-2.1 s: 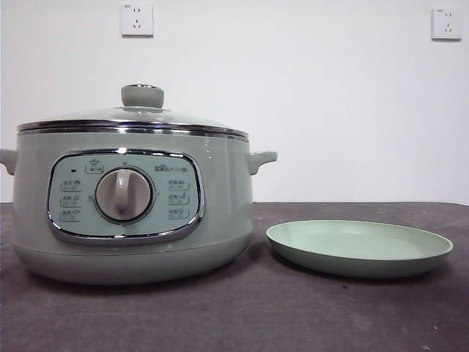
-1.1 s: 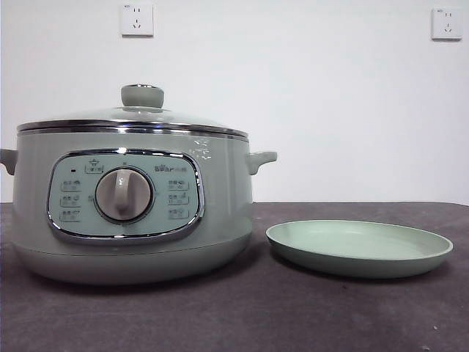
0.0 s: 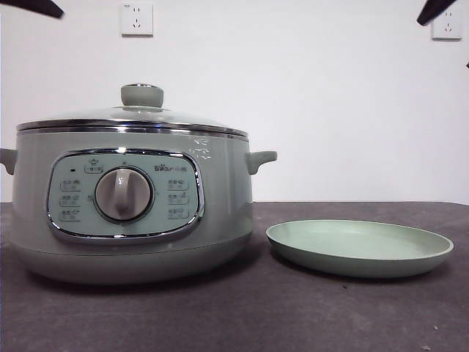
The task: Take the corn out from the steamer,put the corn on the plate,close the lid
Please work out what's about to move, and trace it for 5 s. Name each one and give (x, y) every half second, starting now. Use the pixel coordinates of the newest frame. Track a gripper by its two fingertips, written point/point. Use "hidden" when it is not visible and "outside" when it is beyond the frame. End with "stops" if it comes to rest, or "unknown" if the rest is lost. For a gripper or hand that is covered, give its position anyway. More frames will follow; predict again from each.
glass lid with knob: (133, 117) (133, 117) (133, 117) (132, 116) (115, 88) hidden hidden hidden hidden hidden hidden
yellow corn cob: hidden hidden hidden hidden hidden hidden hidden hidden hidden (347, 105) (350, 216)
left gripper: (62, 15)/(95, 0) (119, 74)/(159, 54) (125, 106)/(168, 97) (126, 105)/(162, 101) (109, 72)/(146, 67) outside outside outside outside outside outside
right gripper: (420, 23)/(467, 66) (420, 23)/(467, 66) (420, 23)/(467, 66) (417, 22)/(463, 65) (362, 3)/(403, 50) (253, 32)/(299, 76) (153, 113)/(206, 137) (129, 177)/(166, 185) (223, 140)/(253, 135) (327, 120)/(360, 103) (330, 230)/(364, 216)

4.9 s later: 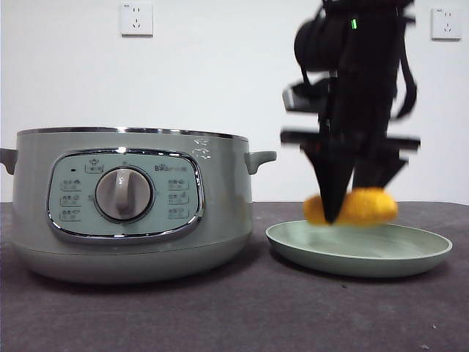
glass lid with knob: hidden hidden (66, 2) (100, 43) (124, 82) (129, 100) (124, 115) (133, 113) (134, 116) stops
yellow corn cob: (350, 208) (350, 235) stops
left gripper: outside outside outside (92, 25)/(129, 20) (119, 62)/(157, 59) (126, 82)/(162, 80) (122, 102)/(159, 100) (130, 99)/(166, 95) (129, 106)/(167, 102) (128, 107)/(166, 103) (120, 92)/(171, 81)
right gripper: (331, 223)/(363, 209) (330, 246)/(365, 234) (321, 217)/(382, 216) (330, 99)/(392, 109) (352, 63)/(415, 76) (356, 66)/(421, 78) stops

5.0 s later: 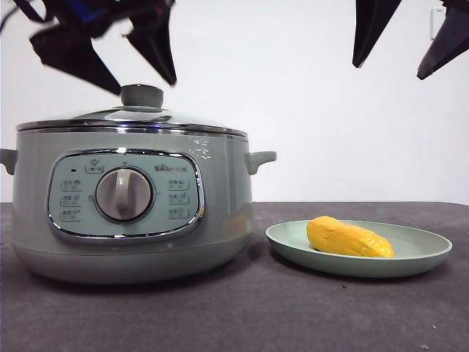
left gripper: (122, 95)/(174, 84) (57, 16)/(99, 1) (1, 60)/(4, 54) outside outside outside outside outside outside outside outside
right gripper: (357, 66)/(421, 78) (385, 72)/(417, 79) (424, 94)/(428, 99) (440, 101)/(443, 106) (440, 101)/(443, 106) (440, 101)/(443, 106) (440, 101)/(443, 106) outside outside outside outside

